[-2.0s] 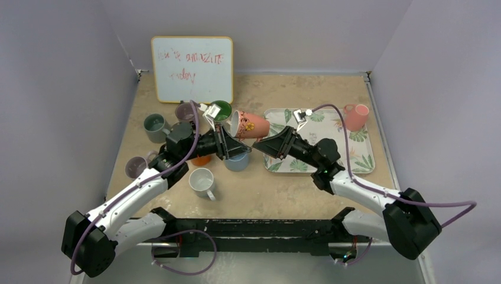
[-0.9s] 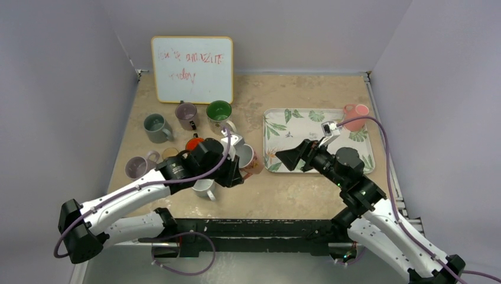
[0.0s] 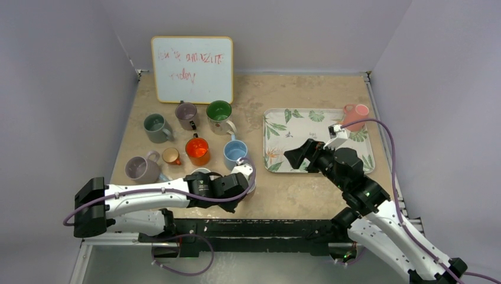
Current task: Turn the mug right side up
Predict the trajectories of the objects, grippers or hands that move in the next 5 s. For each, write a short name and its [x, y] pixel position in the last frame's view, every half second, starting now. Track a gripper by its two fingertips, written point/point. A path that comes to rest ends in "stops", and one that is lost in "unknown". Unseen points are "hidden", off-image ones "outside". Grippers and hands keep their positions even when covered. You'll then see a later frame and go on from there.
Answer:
robot's left gripper: [234, 202]/[236, 204] [233, 202]/[239, 206] [228, 187]/[246, 197] [213, 149]/[237, 157] [207, 143]/[230, 153] [191, 158]/[215, 167] [187, 157]/[211, 166] stops
robot's right gripper: [285, 152]/[303, 153] [286, 151]/[304, 154] [288, 148]/[307, 153] [285, 143]/[305, 151] [291, 123]/[311, 135] [324, 114]/[337, 125] [345, 102]/[359, 115] [352, 91]/[373, 100] [342, 90]/[363, 93] [338, 94]/[358, 94] [337, 99]/[357, 98]

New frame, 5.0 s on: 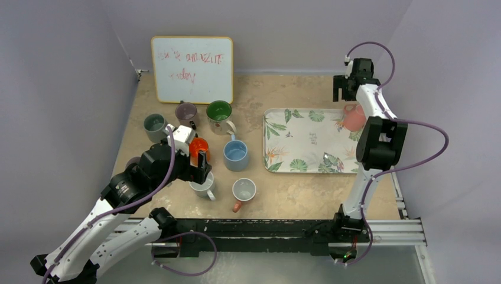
plain pink mug: [355, 118] [355, 118] [355, 120] [352, 125] [354, 126] [355, 126] [355, 126] [355, 126] [355, 126] [351, 128] [324, 128]
robot's right gripper: [337, 99]/[357, 98] [336, 102]/[355, 100] [331, 108]/[350, 106] [321, 120]/[339, 119] [324, 118]/[338, 121] [339, 115]/[346, 125] [347, 118]/[351, 129] [351, 118]/[354, 128] [350, 126]/[351, 129] [345, 129]/[347, 131] [317, 134]/[320, 135]

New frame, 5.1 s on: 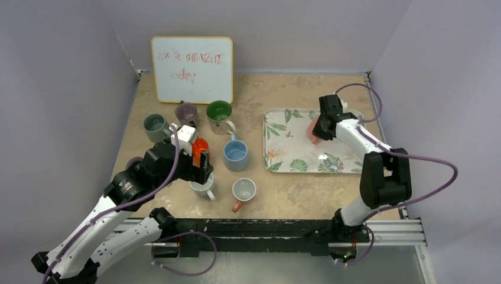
plain pink mug: [321, 128] [316, 127] [316, 127] [318, 126] [318, 126] [311, 125] [299, 119] [295, 109] [291, 104] [285, 106] [283, 108]
robot's left gripper: [189, 158]/[213, 167] [189, 158]/[213, 167] [189, 158]/[213, 167] [190, 158]/[213, 167] [189, 159]/[212, 168] [190, 159]/[213, 167] [216, 153]/[235, 157] [250, 139]/[264, 141] [267, 127]/[277, 131] [275, 123]/[280, 127] [278, 127]/[280, 129]
robot's right gripper: [316, 134]/[319, 136] [312, 135]/[316, 136] [311, 134]/[318, 136] [314, 135]/[318, 135] [316, 134]/[318, 135] [309, 131]/[312, 132] [295, 128]/[297, 129] [290, 121]/[290, 121] [287, 117]/[287, 117] [280, 120]/[280, 120] [280, 123]/[279, 123]

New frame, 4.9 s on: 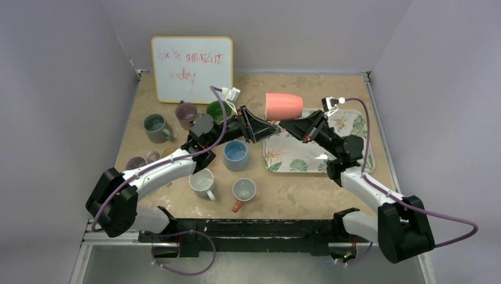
plain pink mug: [283, 107] [283, 108] [278, 112] [276, 113] [276, 112] [276, 111] [273, 114] [267, 112] [256, 107] [251, 106] [249, 107]
robot's left gripper: [277, 126]/[280, 128] [280, 129]/[280, 129] [276, 133]/[276, 133] [273, 133]/[273, 133] [273, 130]/[275, 131] [275, 129]/[275, 130] [271, 132]/[272, 132] [265, 124]/[267, 124] [253, 109]/[256, 109] [245, 113]/[247, 113] [244, 110]/[254, 112]
robot's right gripper: [280, 122]/[280, 122] [280, 123]/[279, 123] [277, 126]/[276, 127] [277, 126]/[277, 127] [276, 125]/[276, 125] [277, 125]/[276, 126] [276, 129]/[276, 131] [284, 128]/[291, 129] [288, 130]/[299, 129] [287, 133]/[299, 132] [286, 134]/[300, 134]

